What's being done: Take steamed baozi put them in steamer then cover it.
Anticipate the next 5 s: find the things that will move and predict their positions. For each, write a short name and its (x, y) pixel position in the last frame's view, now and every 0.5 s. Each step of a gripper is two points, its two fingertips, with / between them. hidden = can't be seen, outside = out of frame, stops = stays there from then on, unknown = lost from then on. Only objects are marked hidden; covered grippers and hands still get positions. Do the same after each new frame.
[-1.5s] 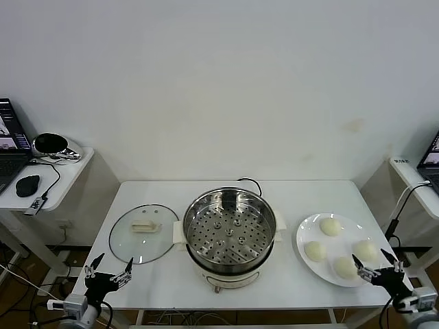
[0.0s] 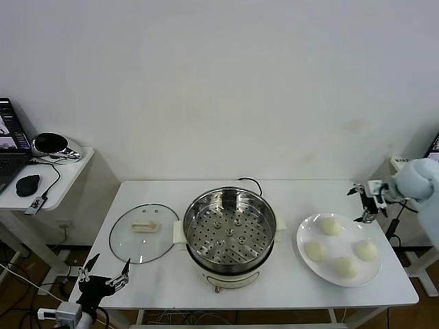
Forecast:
white steamed baozi: (331, 226) (331, 226) (331, 226) (331, 226) (331, 226) (332, 223) (317, 198) (282, 179) (242, 183) (229, 194) (223, 204)
robot's left gripper: (100, 252)/(130, 257) (102, 254)/(132, 259) (104, 258)/(134, 263) (107, 260)/(136, 265) (108, 262)/(138, 267) (111, 262)/(140, 266) (111, 259)/(140, 264) (105, 257)/(135, 261) (103, 261)/(133, 264) stops
robot's right gripper: (346, 200)/(352, 223) (339, 210)/(346, 233) (334, 213)/(340, 234) (332, 214)/(337, 235) (333, 217)/(336, 235) (336, 211)/(338, 226) (320, 179)/(323, 195) (259, 168)/(268, 182) (222, 185)/(238, 193) (217, 196)/(234, 200) (217, 204)/(233, 207)

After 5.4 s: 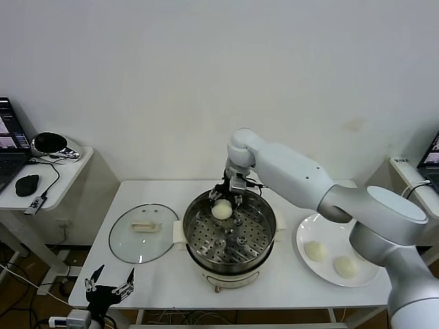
white steamed baozi: (316, 251) (316, 251) (316, 251) (316, 251) (316, 251) (316, 251) (316, 251) (315, 251) (308, 242) (290, 220) (272, 199)
robot's left gripper: (105, 263)/(135, 266) (106, 262)/(135, 266) (111, 262)/(140, 266) (110, 264)/(139, 268) (108, 266)/(138, 270) (108, 269)/(138, 273) (109, 269)/(138, 273) (109, 269)/(138, 273) (110, 268)/(139, 273) (111, 260)/(140, 265) (106, 253)/(136, 258)
robot's right gripper: (211, 204)/(234, 209) (221, 185)/(244, 199) (282, 181)/(294, 205) (313, 205)/(321, 231) (319, 224)/(326, 249) (316, 233)/(323, 257) (312, 237)/(318, 261) (314, 241)/(319, 262) (318, 236)/(321, 252) (302, 205)/(305, 221) (261, 192)/(264, 209)

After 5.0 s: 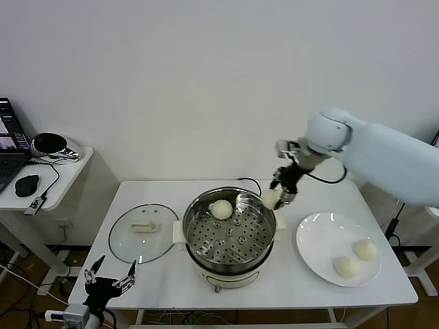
white steamed baozi: (272, 199) (240, 212) (208, 225) (199, 230) stops
robot's left gripper: (106, 253)/(136, 258) (105, 249)/(136, 253) (105, 248)/(136, 251) (107, 249)/(138, 251) (109, 250)/(140, 253) (112, 255)/(142, 258) (115, 260)/(144, 264) (115, 264)/(144, 267) (116, 266)/(145, 270) stops
robot's right gripper: (261, 192)/(264, 209) (225, 205)/(229, 221) (206, 220)/(210, 236) (199, 220)/(204, 240) (212, 202)/(219, 226) (273, 191)/(282, 216) (318, 216)/(329, 241) (338, 236)/(349, 261) (344, 248)/(356, 272) (343, 254)/(355, 278) (343, 257)/(353, 277)

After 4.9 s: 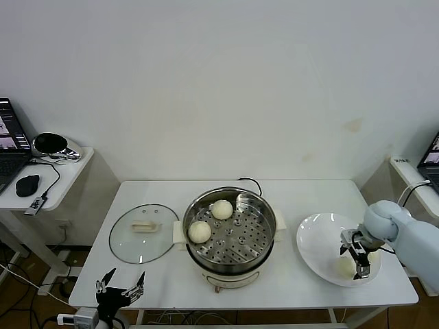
white steamed baozi: (346, 267) (345, 255) (338, 234) (287, 198) (243, 202) (230, 220) (229, 233) (229, 247) (228, 252) stops
robot's left gripper: (117, 267)/(145, 270) (118, 266)/(146, 270) (117, 262)/(145, 265) (112, 259)/(141, 261) (110, 259)/(140, 261) (110, 260)/(140, 262) (110, 260)/(140, 262) (111, 261)/(140, 263) (110, 261)/(139, 264) (115, 259)/(144, 263) (117, 263)/(146, 265)
robot's right gripper: (343, 256)/(354, 278) (346, 256)/(354, 272) (332, 220)/(339, 235) (271, 180)/(283, 194) (227, 201)/(246, 208) (217, 230)/(237, 229) (218, 251)/(237, 248) (218, 254)/(240, 251) (218, 228)/(248, 232) (276, 186)/(297, 208) (328, 196)/(340, 221)

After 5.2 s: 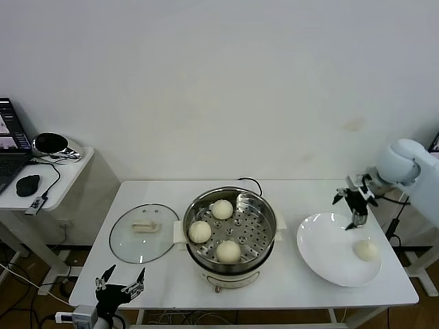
white steamed baozi: (366, 250) (366, 250) (366, 250) (366, 250) (366, 250) (365, 246) (348, 230) (313, 212) (279, 207) (246, 202) (248, 212)
robot's left gripper: (117, 263)/(146, 266) (119, 267)/(147, 270) (118, 269)/(147, 271) (120, 269)/(148, 272) (120, 270)/(148, 272) (121, 270)/(149, 273) (117, 266)/(145, 269) (112, 264)/(141, 266) (109, 259)/(138, 261) stops
robot's right gripper: (338, 208)/(348, 232) (350, 226)/(358, 249) (359, 233)/(366, 256) (363, 237)/(370, 260) (364, 237)/(371, 260) (365, 240)/(370, 257) (348, 219)/(352, 236) (304, 196)/(309, 213) (266, 187)/(271, 203) (246, 196)/(251, 213) (248, 205)/(253, 221)

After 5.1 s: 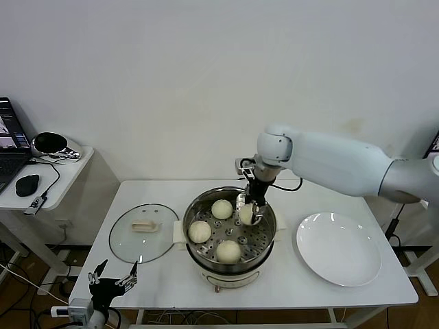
robot's left gripper: (108, 258)/(138, 259) (111, 258)/(140, 259) (111, 258)/(140, 259) (114, 253)/(143, 254) (112, 247)/(140, 249) (110, 236)/(139, 241) (116, 217)/(137, 231) (128, 212)/(137, 227) (130, 211)/(135, 227) (132, 210)/(138, 226) (132, 204)/(139, 220)
robot's right gripper: (249, 207)/(254, 223) (248, 213)/(253, 230) (249, 203)/(255, 226) (256, 162)/(255, 186) (292, 129)/(273, 149) (348, 186)/(322, 187) (376, 215)/(349, 209) (382, 225)/(354, 217) (384, 227)/(355, 219) (385, 228)/(357, 220) (389, 230)/(361, 222)

